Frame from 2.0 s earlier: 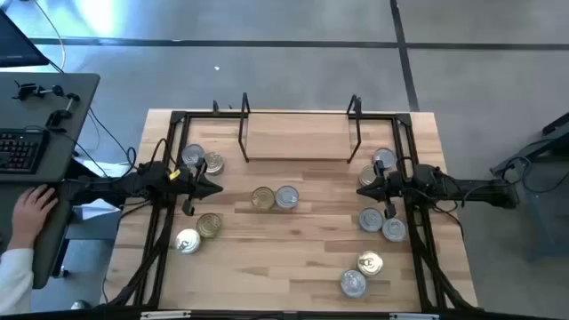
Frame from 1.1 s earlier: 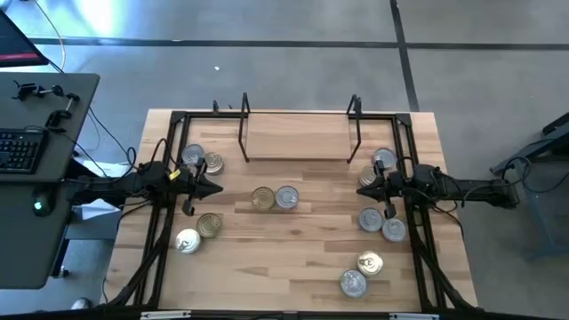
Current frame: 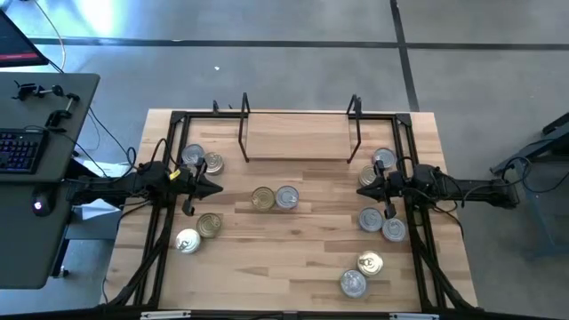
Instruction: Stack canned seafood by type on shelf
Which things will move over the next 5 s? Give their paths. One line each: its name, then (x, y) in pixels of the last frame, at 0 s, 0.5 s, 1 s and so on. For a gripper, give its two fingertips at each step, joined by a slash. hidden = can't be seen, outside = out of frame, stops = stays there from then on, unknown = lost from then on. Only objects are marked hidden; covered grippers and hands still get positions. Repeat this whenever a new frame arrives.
gold can: (263, 198) (263, 198) (263, 198) (263, 198) (263, 198) (263, 198) (269, 195) (272, 190) (280, 160) (281, 127) (271, 121)
robot's left gripper: (223, 189)/(223, 189) (207, 211)/(207, 211) (220, 201)/(220, 201) (238, 189)/(238, 193) (256, 199)/(254, 208) (260, 205)/(258, 211) (265, 204)/(265, 205) (268, 202)/(268, 202) (282, 169)/(282, 169) (285, 129)/(285, 129) (274, 126)/(274, 126)

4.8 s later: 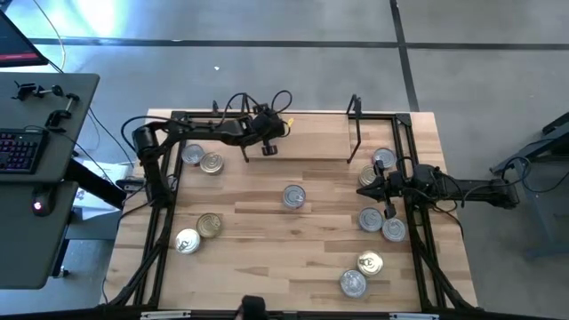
silver can with red label: (293, 196) (293, 196) (293, 196) (293, 196) (293, 196) (293, 196) (293, 196) (291, 197) (286, 197) (287, 207) (287, 210)
robot's left gripper: (275, 126)/(275, 126) (272, 124)/(272, 128) (274, 126)/(275, 131) (273, 177)/(274, 182) (267, 188)/(267, 192) (266, 179)/(267, 183) (266, 172)/(267, 176) (268, 220)/(267, 224) (277, 200)/(277, 204) (261, 181)/(261, 185) (267, 202)/(267, 206)
robot's right gripper: (356, 192)/(356, 192) (356, 192)/(356, 192) (356, 192)/(356, 192) (356, 192)/(356, 192) (356, 188)/(356, 188) (350, 186)/(350, 186) (312, 201)/(312, 195) (310, 196)/(309, 185) (299, 207)/(298, 199) (295, 228)/(293, 218) (296, 228)/(294, 220)

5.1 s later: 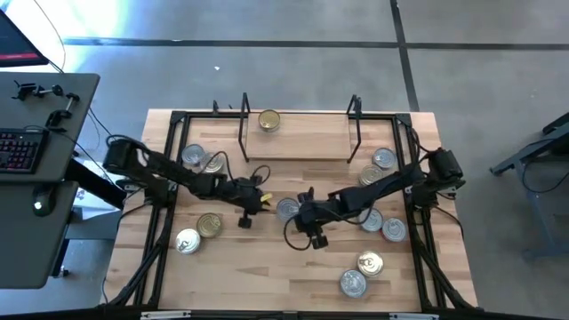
silver can with red label: (287, 210) (289, 206) (290, 203) (291, 198) (293, 191) (296, 174) (299, 143) (300, 130) (299, 129) stops
robot's left gripper: (270, 207)/(269, 211) (275, 214)/(274, 218) (267, 205)/(267, 209) (268, 204)/(268, 208) (260, 199)/(260, 203) (257, 197)/(258, 201) (262, 195)/(263, 199) stops
robot's right gripper: (300, 233)/(297, 225) (306, 200)/(306, 195) (285, 215)/(285, 207) (286, 208)/(287, 203) (294, 203)/(294, 203) (293, 180)/(293, 180) (296, 145)/(296, 145) (294, 138)/(294, 138) (294, 137)/(294, 137) (296, 132)/(298, 125) (288, 149)/(291, 142)

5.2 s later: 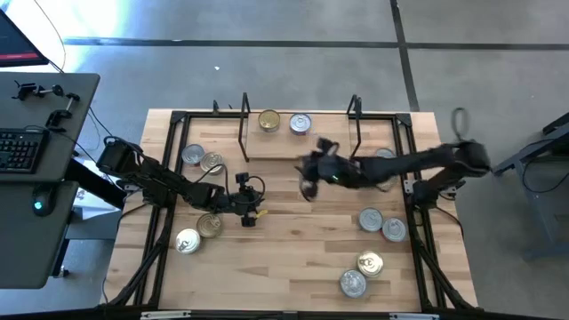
silver can with red label: (394, 230) (394, 230) hidden hidden hidden hidden (377, 247) (379, 250) stops
silver can: (353, 284) (353, 284) (353, 284) (349, 288) (327, 314) (327, 314) (327, 314) hidden hidden (334, 253) (334, 253)
gold pull-tab can: (370, 263) (370, 263) (370, 263) (367, 267) (346, 295) (346, 295) hidden hidden (356, 288) hidden hidden
robot's left gripper: (264, 194)/(264, 198) (268, 200)/(268, 204) (271, 211)/(271, 216) (275, 211)/(275, 215) stops
robot's right gripper: (297, 168)/(299, 161) (356, 228)/(359, 224) (390, 235)/(393, 233) (376, 248)/(376, 247) (352, 230)/(353, 229) (344, 241)/(347, 236) outside/(316, 318) (335, 306)/(335, 306) (334, 264)/(334, 264) (348, 276)/(348, 276) (355, 280)/(355, 280)

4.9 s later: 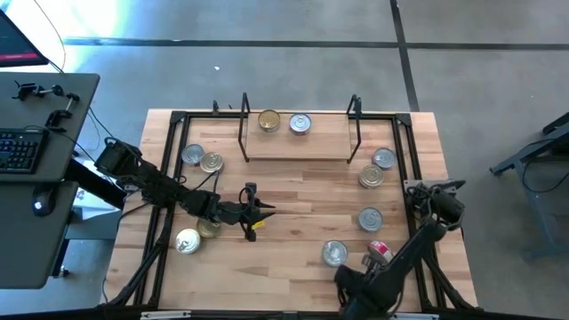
silver can with red label: (380, 252) (379, 249) hidden hidden hidden hidden hidden (300, 199) (293, 204) (289, 214) (286, 205)
robot's left gripper: (275, 208)/(275, 212) (275, 208)/(275, 212) (275, 208)/(275, 212) (275, 208)/(275, 212) (275, 208)/(275, 212) (278, 208)/(278, 211) (284, 216)/(281, 218) (289, 205)/(287, 203) (288, 204)/(286, 204) (285, 214)/(283, 216) (283, 201)/(283, 208)
robot's right gripper: (354, 283)/(354, 283) (365, 246)/(365, 246) (383, 261)/(391, 255) (378, 261)/(392, 248) (375, 253)/(380, 248) (351, 224)/(356, 220) (314, 204)/(315, 201) (296, 202)/(295, 201) (290, 206)/(288, 205) (290, 202)/(287, 199) (297, 179)/(300, 170)

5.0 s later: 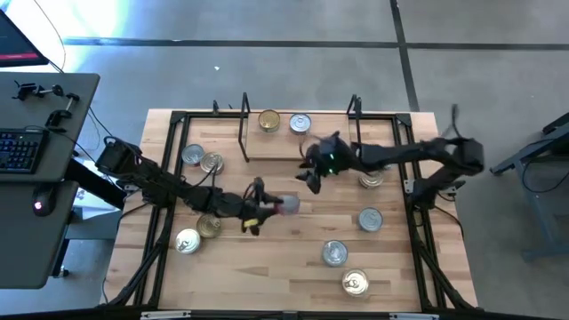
silver can with red label: (286, 205) (287, 201) (287, 200) (278, 189) (275, 190) (280, 198) (286, 188) (292, 168) (298, 148) stops
robot's left gripper: (283, 201)/(283, 208) (285, 196)/(284, 203) (285, 195)/(284, 203) (278, 181)/(278, 189) (277, 187)/(277, 194) (282, 194)/(281, 202) (275, 183)/(275, 195) (261, 169)/(264, 180) (262, 170)/(265, 182) (259, 170)/(263, 182) (237, 172)/(242, 185)
robot's right gripper: (297, 179)/(300, 170) (296, 213)/(295, 200) (289, 212)/(289, 197) (291, 196)/(291, 196) (291, 197)/(291, 192) (283, 207)/(284, 192) (290, 196)/(291, 189) (299, 162)/(299, 156) (298, 155)/(299, 145) (288, 156)/(294, 143) (274, 194)/(278, 179)

